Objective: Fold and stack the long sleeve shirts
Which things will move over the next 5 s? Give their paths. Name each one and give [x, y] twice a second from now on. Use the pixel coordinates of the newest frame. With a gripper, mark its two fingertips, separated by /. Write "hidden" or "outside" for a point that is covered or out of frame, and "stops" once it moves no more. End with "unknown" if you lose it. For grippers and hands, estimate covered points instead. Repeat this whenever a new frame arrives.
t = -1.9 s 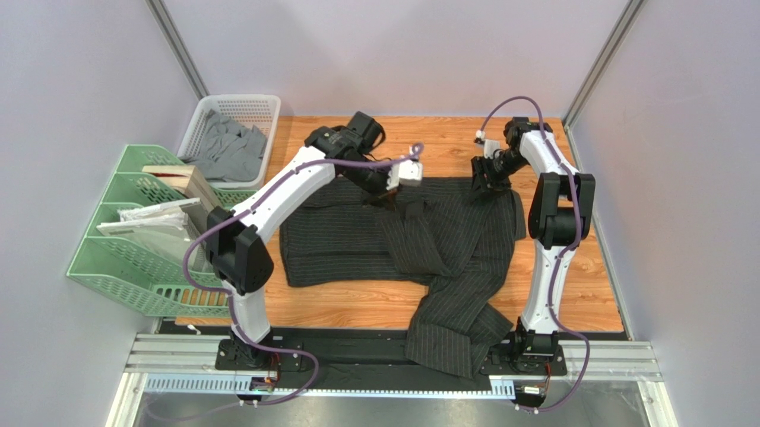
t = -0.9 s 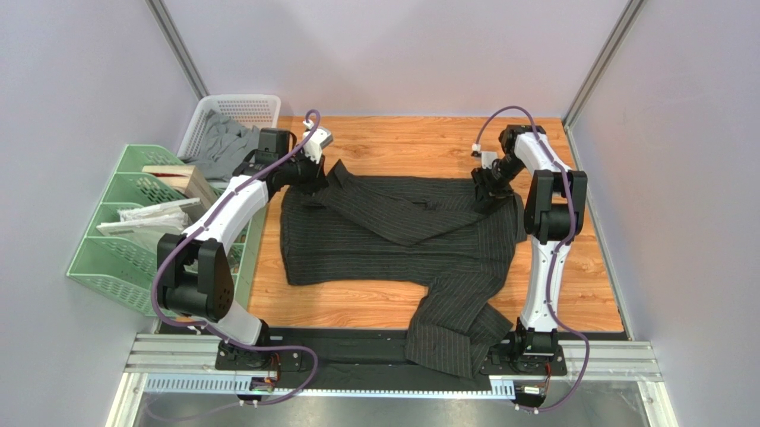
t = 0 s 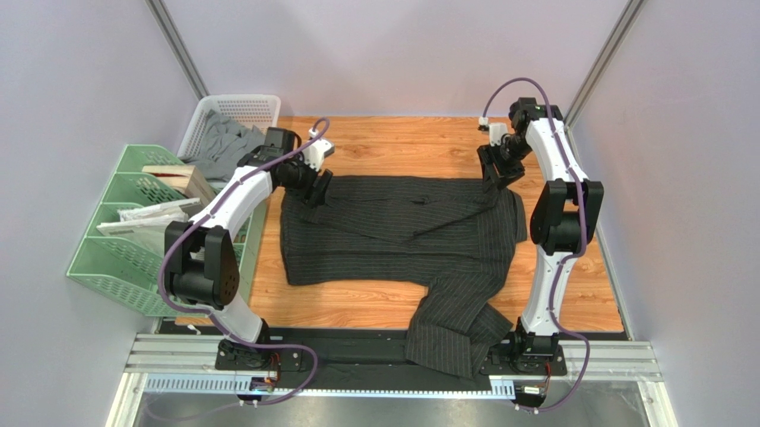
dark pinstriped long sleeve shirt: [416, 247] [416, 247] [429, 231] [434, 227] [436, 226] stops
robot's left gripper: [307, 191]/[324, 203] [319, 212]/[332, 219] [324, 199]/[335, 204] [335, 213]/[345, 224] [317, 222]/[327, 230] [316, 228]/[328, 243] [316, 235]/[325, 250] [321, 244]/[326, 262] [326, 250]/[326, 265] [322, 265]/[322, 265] [315, 235]/[315, 235]
robot's right gripper: [484, 192]/[497, 189] [468, 217]/[476, 215] [485, 186]/[494, 179] [505, 205]/[518, 195] [506, 263]/[515, 251] [497, 290]/[506, 270] [501, 270]/[501, 270] [500, 262]/[500, 262] [500, 259]/[500, 259] [501, 260]/[501, 260] [502, 239]/[502, 239]

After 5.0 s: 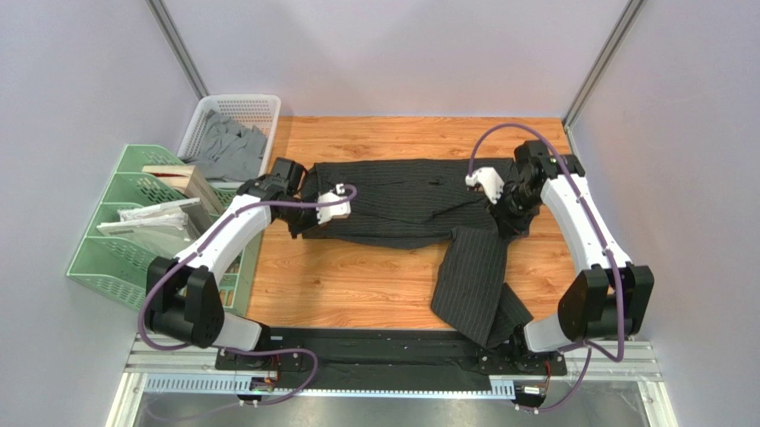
dark pinstriped long sleeve shirt: [435, 219] [429, 209] [428, 211] [427, 211] [427, 211] [427, 211] [421, 204] [417, 200] stops
robot's left gripper: [315, 231]/[315, 231] [318, 199]/[318, 199] [314, 204]/[317, 210] [324, 209]/[327, 214] [319, 217]/[324, 224] [325, 204]/[335, 218] [321, 207]/[332, 221] [334, 191]/[344, 204] [339, 192]/[350, 201] [315, 190]/[327, 198] [310, 188]/[327, 199]
robot's right gripper: [502, 235]/[502, 235] [490, 189]/[490, 189] [489, 195]/[498, 184] [512, 218]/[516, 216] [509, 229]/[523, 225] [485, 298]/[493, 278] [470, 271]/[470, 271] [451, 178]/[457, 170] [455, 190]/[464, 167] [408, 193]/[401, 168] [405, 184]/[405, 184]

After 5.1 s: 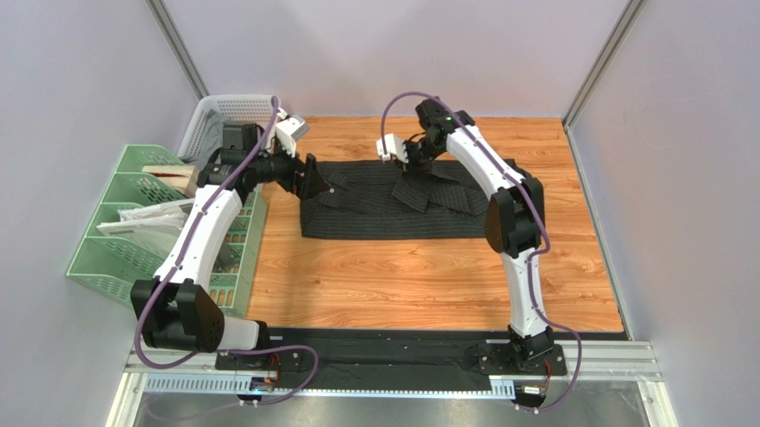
robot's left gripper: [311, 171]/[330, 187] [361, 134]/[377, 159] [387, 137]/[397, 161] [394, 140]/[403, 163] [421, 126]/[421, 126] [428, 90]/[428, 90] [434, 87]/[434, 87] [404, 139]/[404, 139] [370, 180]/[370, 180] [344, 208]/[336, 224] [344, 187]/[340, 203]
robot's right gripper: [406, 174]/[406, 174] [425, 128]/[425, 128] [423, 143]/[423, 143] [424, 145]/[424, 145] [431, 145]/[435, 139] [487, 155]/[491, 154] [475, 186]/[477, 186] [478, 199]/[479, 199] [492, 216]/[492, 216] [494, 221]/[494, 221] [493, 198]/[493, 198]

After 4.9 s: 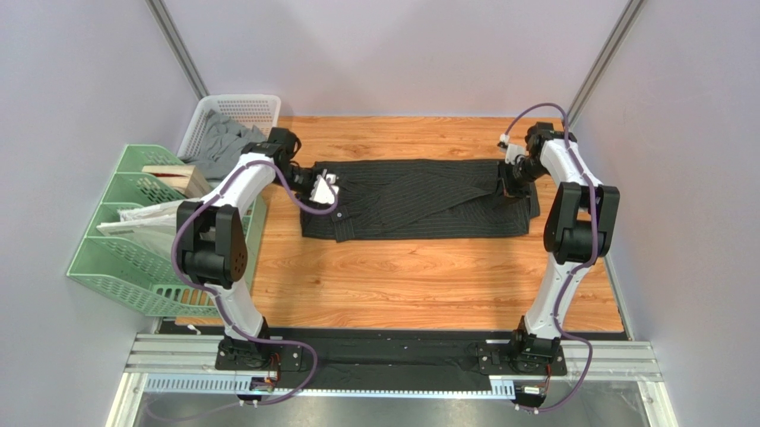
dark pinstriped long sleeve shirt: [417, 199] [417, 199] [417, 199] [417, 199] [417, 199] [417, 199] [417, 199] [416, 197] [405, 210] [408, 209] [429, 239]
robot's left gripper: [336, 188]/[331, 204] [339, 201]/[344, 210] [328, 209]/[336, 218] [330, 211]/[338, 220] [334, 210]/[334, 210] [329, 186]/[329, 186] [328, 182]/[335, 191] [328, 224]/[328, 224] [353, 260]/[353, 260] [356, 229]/[356, 229] [404, 278]/[404, 278]
robot's right gripper: [493, 207]/[493, 207] [469, 175]/[473, 174] [467, 186]/[473, 185] [467, 188]/[473, 187] [467, 188]/[473, 187] [470, 191]/[476, 189] [484, 204]/[486, 203] [491, 179]/[493, 177] [466, 163]/[469, 160] [472, 171]/[496, 166] [480, 191]/[483, 191]

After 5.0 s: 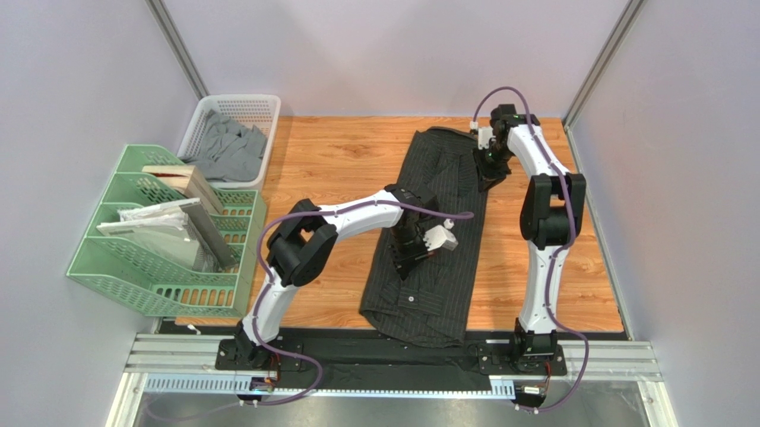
dark pinstriped long sleeve shirt: [429, 240] [425, 233] [417, 224] [417, 224] [410, 220] [403, 215] stops
robot's left gripper: [404, 278]/[404, 278] [365, 207]/[372, 213] [349, 204]/[367, 215] [377, 215]/[381, 218] [362, 206]/[362, 206] [354, 196]/[354, 196] [349, 205]/[356, 211] [351, 214]/[352, 250] [357, 274]/[349, 303] [367, 272]/[355, 296] [372, 279]/[370, 283]
robot's right gripper: [480, 191]/[483, 191] [461, 199]/[461, 199] [430, 181]/[434, 179] [443, 192]/[448, 189] [434, 211]/[438, 210] [425, 207]/[430, 206] [432, 214]/[440, 211] [437, 221]/[439, 189] [454, 309]/[441, 277] [436, 288]/[429, 274] [434, 276]/[434, 276]

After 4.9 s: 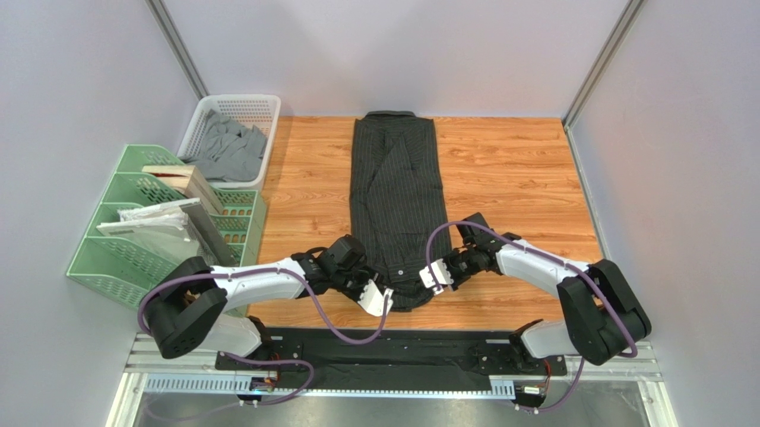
dark pinstriped long sleeve shirt: [398, 213] [400, 216] [401, 218] [402, 199] [403, 182] stops
robot's left gripper: [373, 275]/[367, 288] [369, 284]/[369, 284] [365, 289]/[365, 289] [371, 249]/[371, 249] [373, 191]/[373, 191] [366, 179]/[368, 185] [344, 195]/[354, 199] [362, 216]/[373, 215] [366, 223]/[379, 220] [375, 210]/[385, 206] [384, 176]/[394, 174]
robot's right gripper: [434, 277]/[434, 276] [438, 277]/[438, 277] [441, 283]/[441, 283] [436, 248]/[436, 248] [430, 193]/[430, 193] [430, 187]/[431, 169] [433, 194]/[437, 190] [401, 185]/[404, 183] [398, 196]/[402, 195] [398, 196]/[402, 195] [412, 182]/[420, 179]

